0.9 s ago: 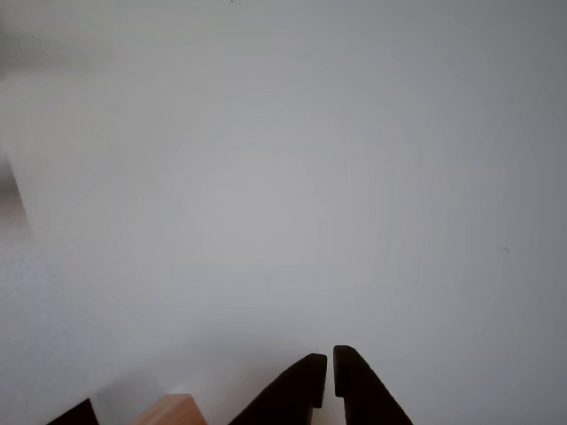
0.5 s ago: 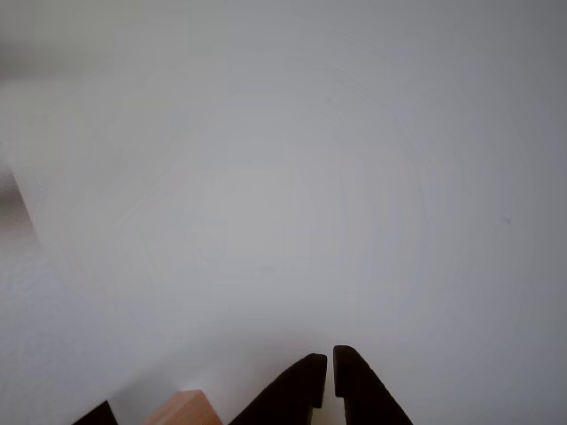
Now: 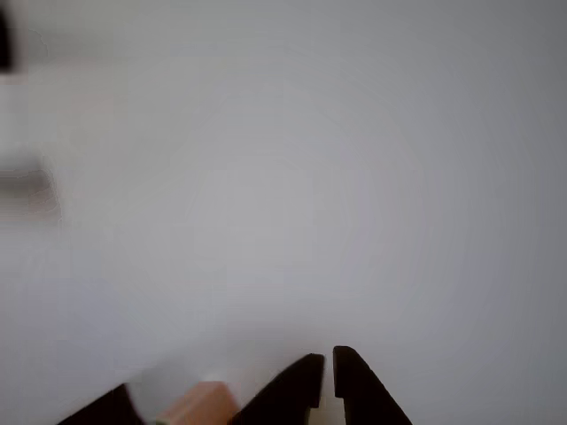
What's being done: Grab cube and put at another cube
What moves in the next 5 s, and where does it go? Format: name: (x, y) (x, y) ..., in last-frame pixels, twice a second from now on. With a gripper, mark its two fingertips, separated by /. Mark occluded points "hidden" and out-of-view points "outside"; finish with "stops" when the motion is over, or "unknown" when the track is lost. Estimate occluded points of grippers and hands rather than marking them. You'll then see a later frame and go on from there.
wooden cube with green face: (201, 413) (267, 321) (250, 281) (236, 272) (228, 311) (236, 345) (243, 358) stops
black robot gripper: (319, 355)/(339, 346) (214, 339)/(340, 343) (116, 357)/(341, 342) (53, 368)/(342, 341) (41, 370)/(342, 340) (103, 358)/(344, 341) (147, 351)/(346, 341) (147, 351)/(346, 341) (147, 351)/(346, 341) (147, 351)/(346, 341) (138, 350)/(345, 340)

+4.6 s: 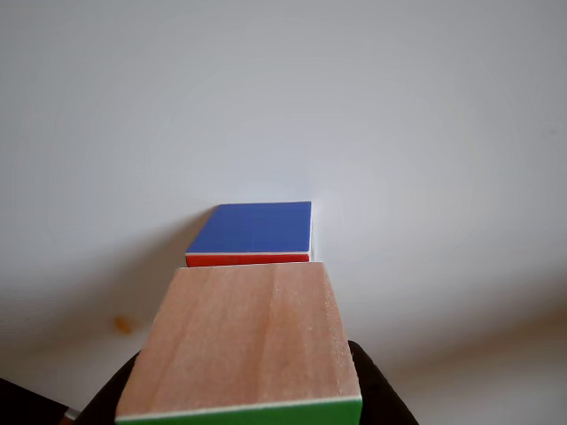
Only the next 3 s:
black robot gripper: (147, 351)/(346, 341) (136, 349)/(345, 340) (124, 348)/(345, 339) (112, 347)/(345, 338) (182, 350)/(343, 341) (251, 353)/(341, 344) (320, 356)/(339, 347)

